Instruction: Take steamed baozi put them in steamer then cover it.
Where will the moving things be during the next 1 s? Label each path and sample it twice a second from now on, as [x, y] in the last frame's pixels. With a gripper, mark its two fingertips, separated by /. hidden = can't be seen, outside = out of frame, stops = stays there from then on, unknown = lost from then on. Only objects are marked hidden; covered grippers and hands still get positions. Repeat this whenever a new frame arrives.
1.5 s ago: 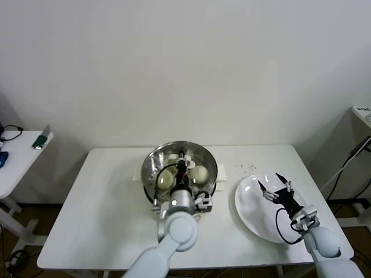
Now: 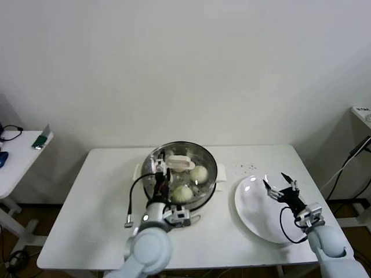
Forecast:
robot's left gripper: [164, 150]/[169, 168] [130, 154]/[144, 170] [94, 171]/[121, 177]

